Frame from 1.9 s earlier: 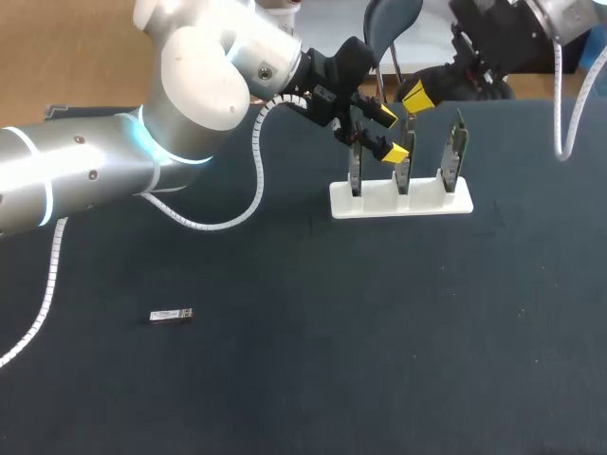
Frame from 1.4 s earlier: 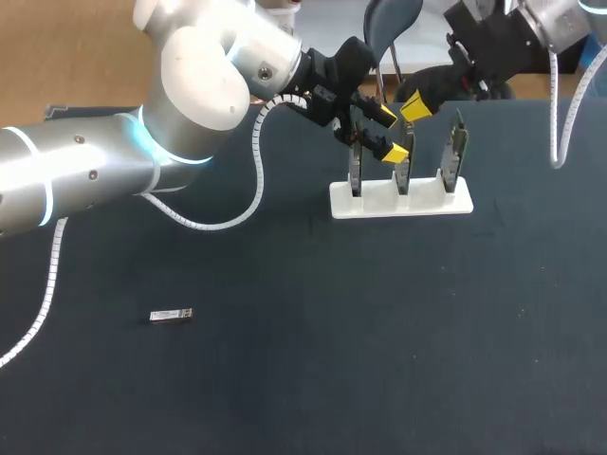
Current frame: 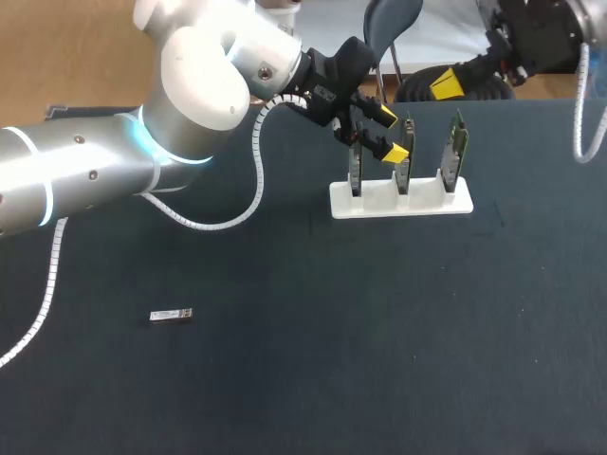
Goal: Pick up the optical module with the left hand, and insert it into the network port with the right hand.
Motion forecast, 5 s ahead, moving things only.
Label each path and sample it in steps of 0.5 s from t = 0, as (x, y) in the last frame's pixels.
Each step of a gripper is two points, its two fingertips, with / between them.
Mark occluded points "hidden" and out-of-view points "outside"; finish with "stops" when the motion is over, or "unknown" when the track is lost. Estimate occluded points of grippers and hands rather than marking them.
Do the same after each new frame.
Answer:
robot's left gripper: (393, 124)/(402, 155) (393, 124)/(402, 155) (393, 124)/(402, 155) (393, 124)/(402, 155) (393, 124)/(402, 155) (393, 124)/(402, 155) (393, 124)/(402, 155) (392, 99)/(402, 133) (362, 39)/(373, 82) (270, 78)/(287, 124) (182, 152)/(196, 203)
robot's right gripper: (436, 91)/(436, 91) (479, 102)/(479, 102) (488, 106)/(488, 106) (485, 111)/(485, 110) (481, 108)/(481, 108) (481, 107)/(478, 102) (487, 118)/(473, 92) stops

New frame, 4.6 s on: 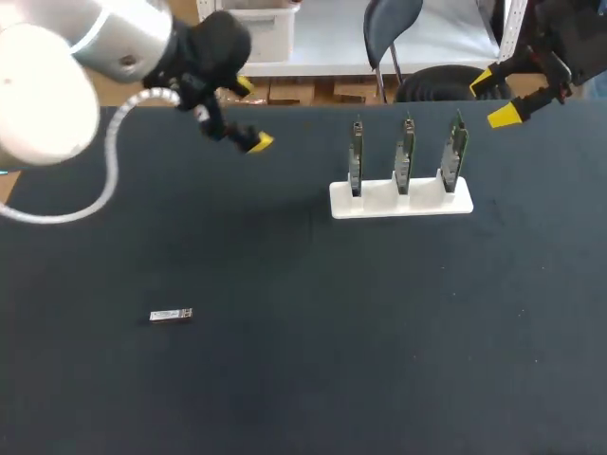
silver optical module with white label: (172, 315) (172, 315) (172, 315) (172, 315) (172, 315) (172, 315) (172, 315) (172, 315) (173, 313) (186, 236) (233, 105)
robot's left gripper: (249, 94)/(267, 140) (171, 168)/(184, 219) (163, 238)/(165, 288) (157, 274)/(160, 326) (157, 288)/(160, 339) (156, 289)/(157, 338) (153, 294)/(153, 342) (160, 301)/(158, 341) (160, 319)/(159, 325) (178, 255)/(179, 262) (219, 107)/(222, 114)

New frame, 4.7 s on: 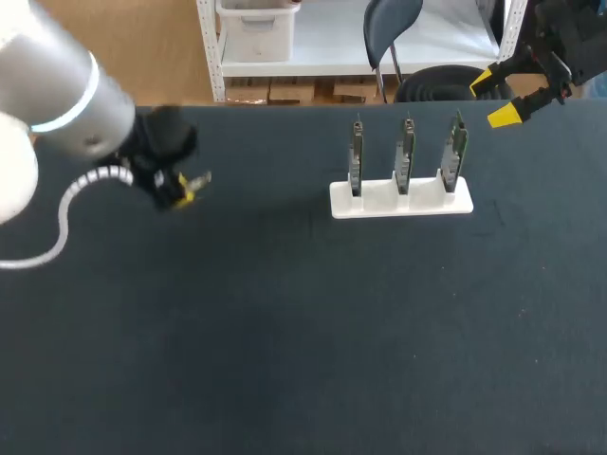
silver optical module with white label: (193, 185) (270, 68) (374, 24) (423, 24) (450, 42) (462, 54) (465, 62) (466, 71) (467, 79) (468, 85) (470, 85)
robot's left gripper: (184, 192)/(186, 198) (260, 65)/(263, 72) (370, 37)/(373, 43) (420, 38)/(422, 44) (452, 56)/(453, 61) (464, 69)/(466, 75) (464, 79)/(466, 84) (467, 89)/(469, 94) (466, 95)/(468, 100) stops

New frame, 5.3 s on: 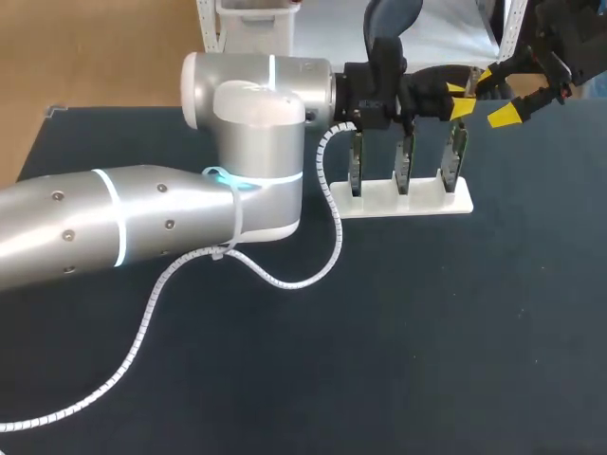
robot's left gripper: (469, 98)/(471, 103) (469, 98)/(471, 103) (469, 98)/(471, 103) (469, 98)/(471, 103) (469, 98)/(471, 103) (469, 98)/(471, 103) (469, 98)/(471, 103) (469, 98)/(471, 103) (468, 98)/(471, 103) (460, 84)/(472, 112) (439, 87)/(454, 117)
robot's right gripper: (488, 119)/(472, 91) (488, 119)/(472, 91) (494, 95)/(481, 65) (498, 86)/(481, 53) (489, 91)/(471, 58) (481, 91)/(464, 57) (479, 90)/(462, 57) (474, 82)/(465, 62) (470, 75)/(467, 70) (470, 76)/(467, 71) (474, 77)/(472, 71)

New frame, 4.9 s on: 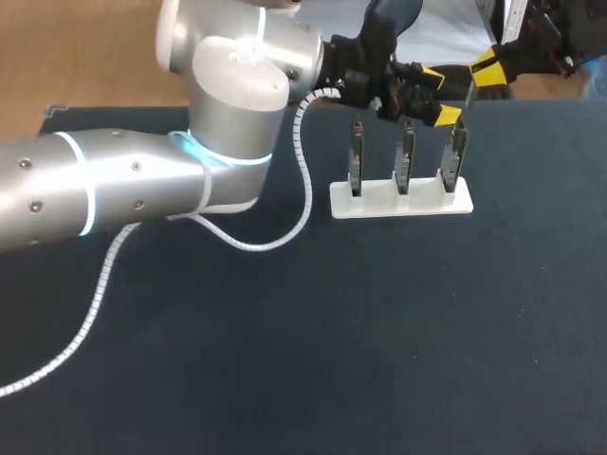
silver optical module with white label: (473, 89) (473, 88) (472, 88) (470, 87) (470, 87) (470, 88) (471, 88) (471, 88) (470, 92) (468, 100) (465, 106)
robot's left gripper: (441, 84)/(455, 115) (438, 105)/(451, 136) (440, 114)/(451, 143) (441, 115)/(452, 144) (442, 118)/(453, 148) stops
robot's right gripper: (474, 77)/(471, 71) (474, 74)/(472, 68) (474, 75)/(471, 69) (472, 74)/(469, 68) (471, 74)/(469, 69) (472, 75)/(469, 70) (472, 75)/(470, 70) (473, 74)/(471, 69) (472, 79)/(469, 73) (470, 90)/(468, 85) (465, 95)/(462, 89)

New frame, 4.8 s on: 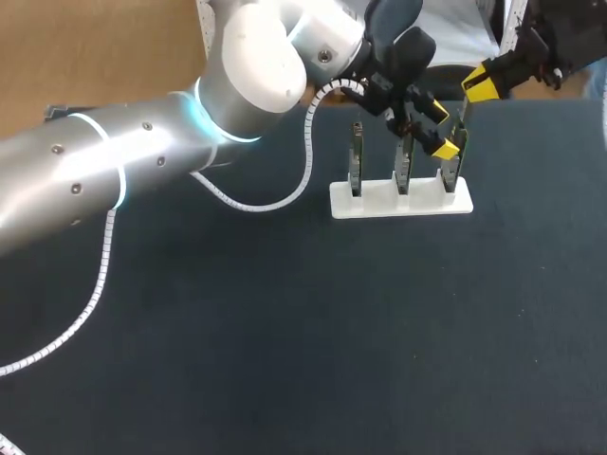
silver optical module with white label: (467, 104) (463, 107) (463, 107) (463, 106) (463, 110) (464, 108) (463, 110) (462, 113) (462, 116) stops
robot's right gripper: (467, 93)/(464, 88) (462, 95)/(460, 90) (461, 95)/(458, 89) (462, 95)/(459, 90) (462, 98)/(460, 93) (463, 95)/(460, 90) (463, 98)/(460, 93) (462, 101)/(460, 96) (463, 105)/(457, 92) (475, 103)/(461, 69) (468, 96)/(461, 81)

